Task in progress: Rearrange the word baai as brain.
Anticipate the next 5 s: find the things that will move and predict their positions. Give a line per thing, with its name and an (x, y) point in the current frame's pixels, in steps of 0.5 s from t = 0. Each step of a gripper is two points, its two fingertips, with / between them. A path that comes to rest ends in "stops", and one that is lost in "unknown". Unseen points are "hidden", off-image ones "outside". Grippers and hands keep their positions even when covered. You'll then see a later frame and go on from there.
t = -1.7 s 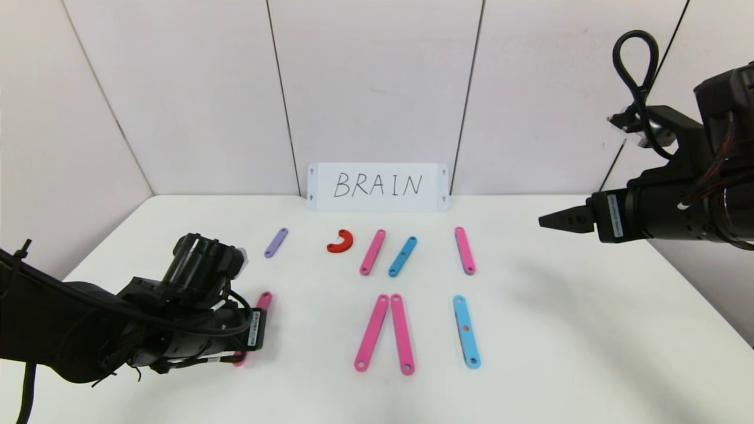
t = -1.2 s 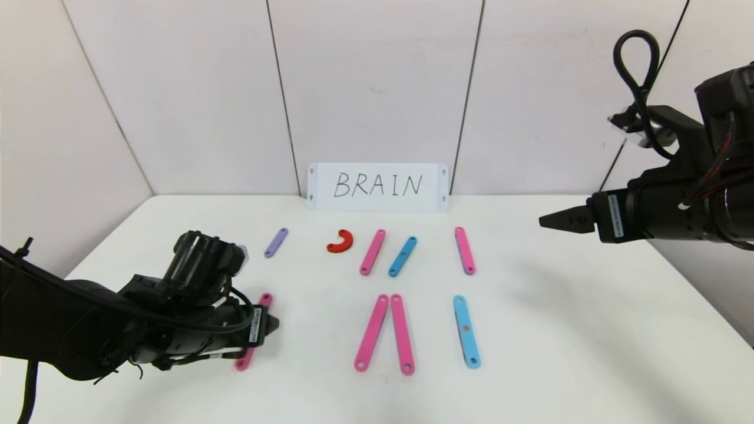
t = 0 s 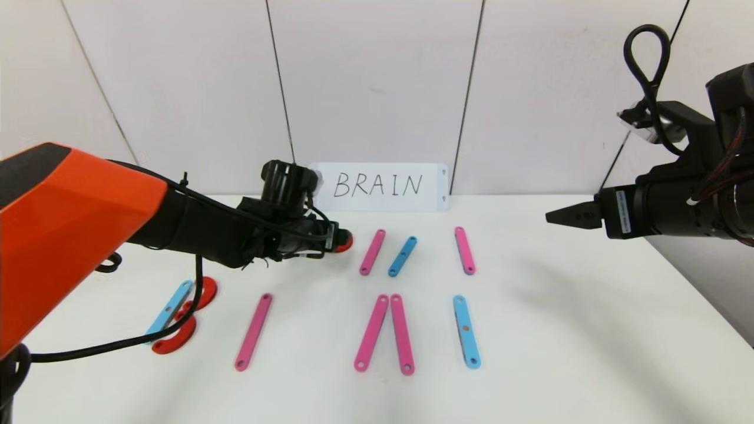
red curved piece: (342, 241) hidden hidden (339, 245) (339, 245) (339, 245) (339, 245) (338, 245) (332, 240) (319, 247) (296, 272)
robot's left gripper: (302, 229)/(346, 235) (313, 232)/(354, 239) (315, 237)/(356, 244) (316, 234)/(356, 241) (316, 233)/(356, 240) (319, 234)/(355, 241) (338, 241)/(346, 243) (339, 237)/(345, 238) (334, 232)/(340, 233) (318, 241)/(325, 242) (297, 269)/(305, 270)

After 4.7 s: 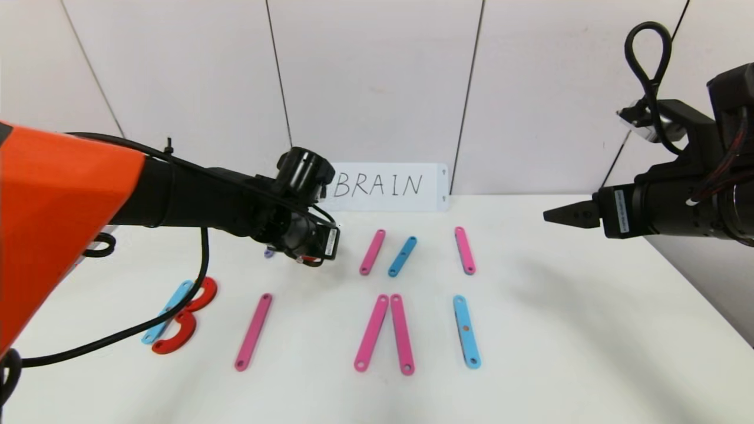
red curved piece: (315, 250) (288, 282) (279, 303) (281, 307) (283, 312) stops
robot's left gripper: (312, 248)/(320, 249) (290, 280)/(298, 282) (286, 297)/(294, 299) (290, 304)/(298, 305) (287, 308)/(296, 308) (284, 306)/(293, 306) (285, 309)/(293, 309) (284, 307)/(293, 307) (269, 308)/(307, 307) (266, 288)/(323, 287) (250, 245)/(303, 243)

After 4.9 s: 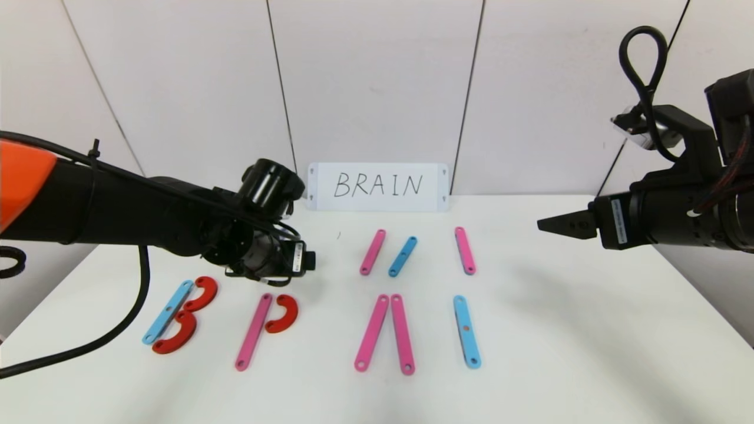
robot's left gripper: (253, 259)/(307, 259) (248, 233)/(297, 232) (252, 235)/(298, 236) (249, 236)/(294, 239) (246, 238)/(290, 242) (248, 240)/(291, 244) (249, 241)/(292, 244) (257, 242)/(290, 245) (271, 243)/(277, 244) (272, 238)/(278, 238) (271, 233)/(277, 233)

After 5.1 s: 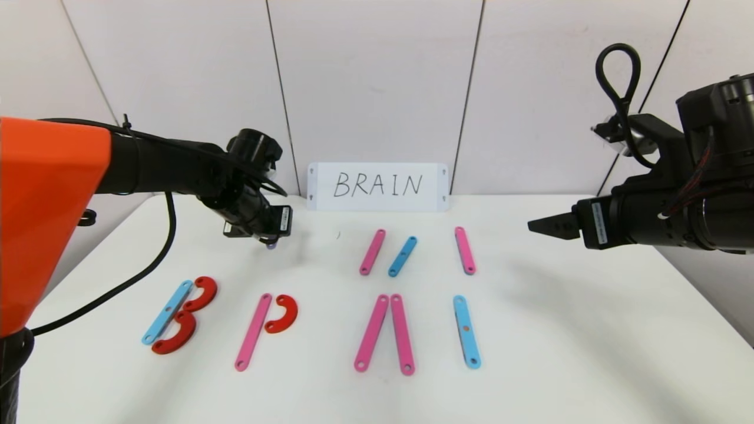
short purple bar: (275, 234) (271, 244) (266, 264) (261, 297) (262, 324) (264, 347) (266, 359) stops
robot's left gripper: (269, 234)/(276, 234) (264, 245)/(271, 244) (260, 265)/(269, 263) (256, 301)/(265, 298) (257, 326)/(266, 323) (257, 349)/(267, 345) (260, 360)/(270, 356) (264, 364)/(273, 360) (267, 362)/(277, 358) (264, 358)/(273, 354) (256, 363)/(282, 351)

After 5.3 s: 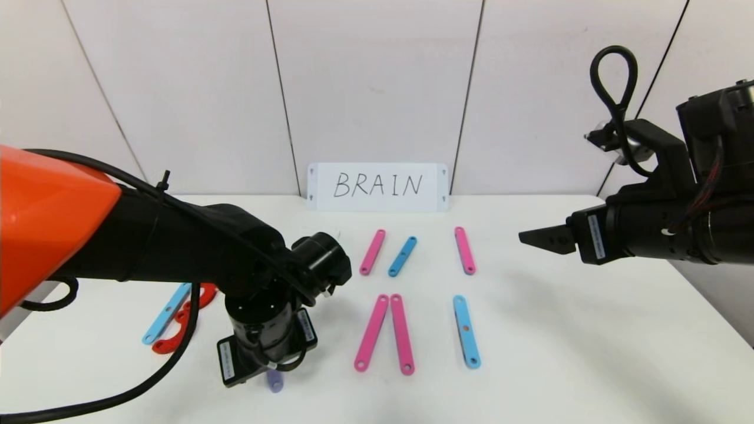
robot's left gripper: (246, 372)/(299, 350) (237, 351)/(308, 326) (234, 276)/(309, 263) (209, 230)/(288, 220) (184, 222)/(265, 212) (176, 220)/(257, 211) (166, 218)/(248, 209) (163, 219)/(245, 211) (165, 221)/(246, 215) (150, 217)/(227, 211) (141, 221)/(211, 219)
robot's right gripper: (530, 233)/(588, 218) (531, 231)/(590, 216) (532, 219)/(592, 205) (508, 188)/(570, 177) (455, 206)/(512, 196) (407, 215)/(461, 203) (365, 234)/(416, 218) (355, 248)/(403, 231) (353, 253)/(399, 236) stops

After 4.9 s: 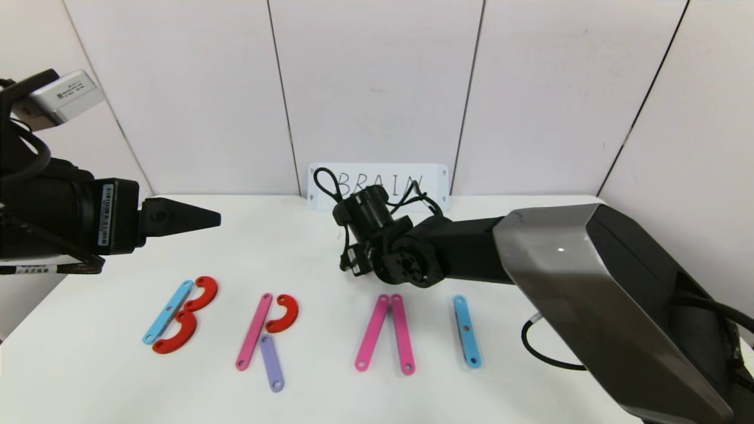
robot's left gripper: (141, 220)/(212, 218) (143, 223)/(213, 221) (144, 224)/(215, 222) (145, 226)/(215, 226) (146, 226)/(215, 227) (146, 228)/(216, 228) stops
robot's right gripper: (355, 252)/(399, 237) (356, 258)/(399, 242) (363, 252)/(406, 237) (358, 244)/(403, 235) (356, 248)/(401, 240) (354, 255)/(399, 246) (354, 255)/(399, 246) (354, 254)/(399, 245) (353, 256)/(397, 247) (361, 255)/(388, 249) (373, 253)/(379, 252)

